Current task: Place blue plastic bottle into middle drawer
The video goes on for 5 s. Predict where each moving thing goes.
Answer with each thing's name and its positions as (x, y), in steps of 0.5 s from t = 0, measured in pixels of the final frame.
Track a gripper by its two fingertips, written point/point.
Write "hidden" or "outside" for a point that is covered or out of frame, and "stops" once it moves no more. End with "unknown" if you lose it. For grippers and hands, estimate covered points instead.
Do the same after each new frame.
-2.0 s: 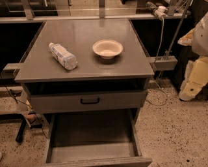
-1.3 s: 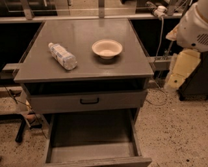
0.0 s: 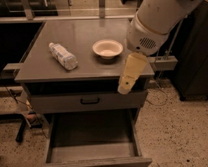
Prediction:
robot gripper with yellow fingers: (123, 92)/(127, 44) (97, 83)/(104, 38) (85, 75)/(93, 35) (75, 71)/(85, 33) (58, 60)/(70, 28) (56, 59)/(69, 29) (48, 60)/(62, 34) (42, 60)/(59, 39) (39, 61)/(57, 43) (41, 61)/(56, 46) (43, 61)/(54, 49)

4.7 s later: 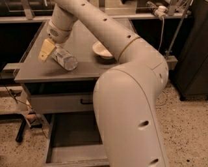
clear plastic bottle with blue label: (63, 57) (61, 60) (60, 62) (60, 62) (65, 68) (69, 78) (71, 92) (73, 102) (74, 105) (75, 112) (79, 128)
robot gripper with yellow fingers: (41, 61)/(56, 47) (44, 61)/(54, 50) (47, 60)/(52, 53) (47, 61)/(53, 53) (51, 66)/(56, 58) (53, 74)/(60, 66) (53, 85)/(64, 76) (54, 94)/(66, 83) (54, 97)/(67, 86) (56, 103)/(69, 93) (63, 118)/(75, 110)

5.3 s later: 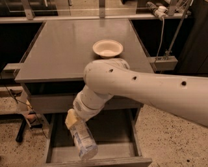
clear plastic bottle with blue label: (83, 138) (87, 145) (88, 147) (90, 142) (94, 137) (95, 137) (94, 141) (92, 142) (90, 138) (90, 136) (91, 135)
robot gripper with yellow fingers: (69, 129)/(80, 121) (76, 136)/(86, 130) (78, 138)/(88, 132) (82, 134)/(92, 129) (87, 129)/(97, 125) (89, 128)/(99, 125) (88, 132)/(98, 129) (87, 133)/(97, 131) (86, 130)/(96, 129) (87, 128)/(96, 127) (88, 128)/(97, 127)

